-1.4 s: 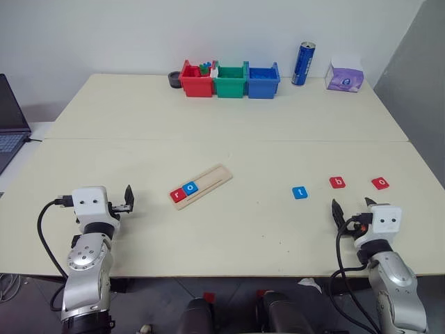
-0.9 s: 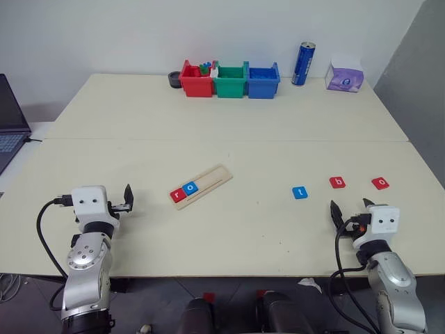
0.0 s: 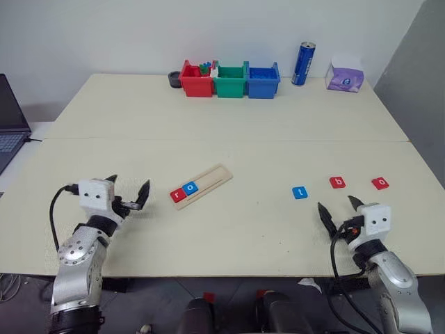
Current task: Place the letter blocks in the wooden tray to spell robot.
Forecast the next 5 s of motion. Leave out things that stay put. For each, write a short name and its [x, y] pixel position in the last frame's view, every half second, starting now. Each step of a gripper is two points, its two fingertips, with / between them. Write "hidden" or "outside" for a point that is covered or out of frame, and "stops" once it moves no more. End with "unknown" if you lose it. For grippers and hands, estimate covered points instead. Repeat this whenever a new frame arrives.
wooden tray: [202, 186] [202, 186] [202, 186] [202, 186] [203, 186] [211, 194] [238, 212] [247, 215] stops
red letter r block: [178, 195] [178, 195] [178, 195] [178, 195] [180, 194] [187, 200] [212, 210] [221, 210] stops
blue letter o block: [191, 188] [191, 188] [191, 188] [191, 188] [192, 187] [200, 196] [226, 209] [234, 211] stops
left gripper: [117, 175]/[149, 180] [139, 178]/[166, 188] [161, 182]/[182, 196] [179, 184]/[196, 202] [182, 184]/[196, 201] [190, 190]/[200, 211] [220, 200]/[220, 225] [229, 199]/[228, 227] [232, 197]/[231, 226] [226, 182]/[229, 212] [240, 178]/[248, 209]
right gripper: [318, 202]/[348, 196] [300, 211]/[324, 195] [281, 220]/[299, 194] [264, 227]/[278, 192] [258, 225]/[273, 189] [263, 235]/[276, 198] [278, 249]/[291, 213] [283, 250]/[297, 215] [282, 249]/[296, 213] [310, 201]/[332, 184] [325, 185]/[353, 178]

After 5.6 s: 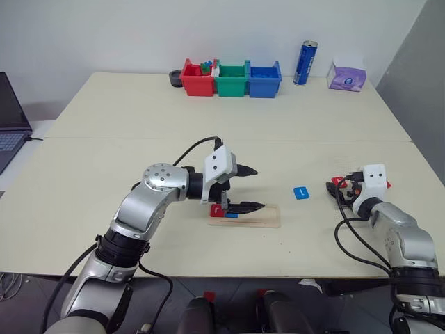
red letter b block: [339, 182] [343, 190] [321, 216] [310, 219] [304, 218] [300, 216] [300, 216] [283, 213] [266, 209] [254, 210] [248, 211]
left gripper: [258, 173]/[266, 205] [245, 183]/[251, 214] [247, 193]/[250, 228] [245, 195]/[248, 229] [241, 193]/[244, 227] [236, 191]/[241, 224] [238, 194]/[243, 228] [224, 194]/[227, 227] [209, 193]/[212, 225] stops
right gripper: [327, 182]/[351, 175] [335, 189]/[350, 183] [314, 217]/[329, 211] [302, 223]/[318, 212] [295, 225]/[313, 207] [291, 226]/[308, 202] [295, 230]/[303, 203] [280, 224]/[286, 202] [266, 217]/[268, 200] [254, 218]/[256, 201] [248, 220]/[250, 201]

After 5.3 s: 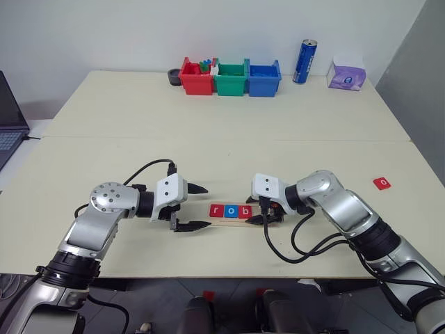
red letter o block: [381, 183] [381, 183] [381, 183] [381, 183] [381, 183] hidden [381, 183] [381, 183] [381, 183] [364, 189] [329, 201]
left gripper: [209, 191]/[212, 223] [209, 191]/[213, 223] [210, 191]/[213, 222] [210, 190]/[214, 222] [216, 187]/[221, 220] [236, 178]/[243, 211] [256, 170]/[266, 204] [263, 169]/[273, 203] [270, 169]/[280, 203] [262, 172]/[271, 205] [256, 179]/[262, 213]
right gripper: [245, 221]/[246, 202] [243, 221]/[245, 205] [241, 216]/[243, 212] [239, 219]/[241, 215] [253, 209]/[255, 204] [299, 200]/[315, 189] [344, 192]/[369, 181] [356, 189]/[374, 180] [368, 187]/[379, 180] [356, 191]/[366, 185] [318, 202]/[334, 197]

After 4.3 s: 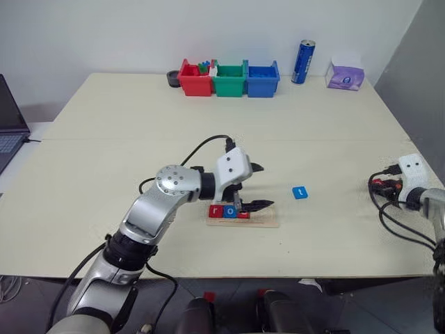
red letter o block: [378, 184] [343, 196] [308, 209] [302, 212] [302, 213] [298, 212] [283, 211] [263, 210] [260, 211] stops
left gripper: [264, 169]/[274, 202] [258, 176]/[265, 210] [252, 183]/[257, 218] [245, 183]/[250, 218] [241, 180]/[247, 215] [230, 182]/[235, 216] [217, 183]/[221, 216] [217, 185]/[221, 218] [218, 186]/[222, 219] [218, 185]/[222, 219] [213, 185]/[217, 218]
right gripper: [371, 187]/[379, 180] [333, 198]/[347, 192] [295, 209]/[314, 204] [283, 208]/[307, 195] [294, 223]/[303, 197] [293, 223]/[296, 200] [279, 219]/[281, 202] [258, 218]/[260, 202] [255, 221]/[257, 200] [257, 223]/[259, 197] [267, 214]/[267, 204]

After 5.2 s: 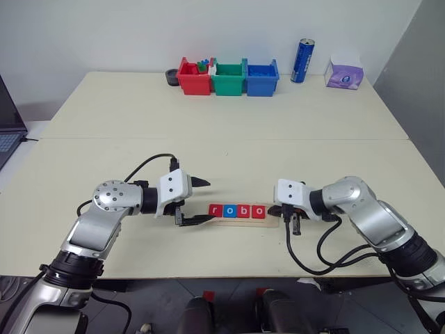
red letter o block: [259, 212] [255, 212] [252, 211] stops
blue letter t block: hidden [300, 192] hidden [300, 192] [300, 192] [300, 192] [300, 192] [302, 202] [294, 219] [294, 224] [295, 225]
left gripper: [211, 184]/[216, 216] [210, 185]/[215, 217] [212, 185]/[217, 216] [218, 183]/[223, 216] [222, 183]/[227, 216] [222, 182]/[227, 216] [222, 182]/[227, 216] [222, 184]/[227, 217] [230, 189]/[233, 223] [234, 192]/[237, 226] [236, 192]/[238, 226]
right gripper: [267, 212]/[268, 209] [262, 214]/[263, 210] [264, 210]/[265, 207] [283, 192]/[290, 190] [294, 190]/[306, 184] [286, 191]/[308, 184] [284, 192]/[306, 187] [294, 204]/[309, 199] [289, 222]/[302, 216] [281, 221]/[305, 216] [290, 243]/[300, 216]

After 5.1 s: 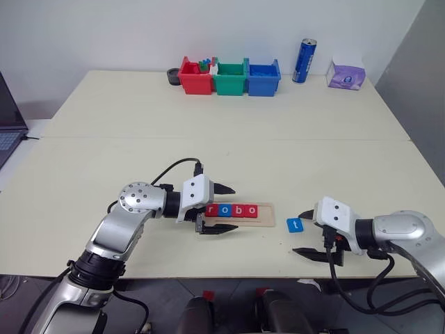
blue letter t block: [295, 225] [295, 225] [290, 223] [270, 212] [266, 211] stops
left gripper: [236, 192]/[238, 226] [234, 191]/[238, 225] [229, 191]/[232, 224] [222, 187]/[226, 219] [222, 185]/[227, 217] [224, 184]/[228, 217] [224, 185]/[228, 217] [223, 185]/[228, 217] [223, 184]/[228, 216] [223, 184]/[228, 216] [213, 182]/[219, 214]
right gripper: [292, 249]/[298, 216] [293, 240]/[295, 212] [288, 231]/[290, 216] [269, 220]/[271, 205] [266, 218]/[268, 202] [263, 226]/[264, 199] [265, 224]/[266, 207] [266, 222]/[267, 219] [261, 219]/[263, 216] [257, 217]/[259, 214] [269, 212]/[270, 209]

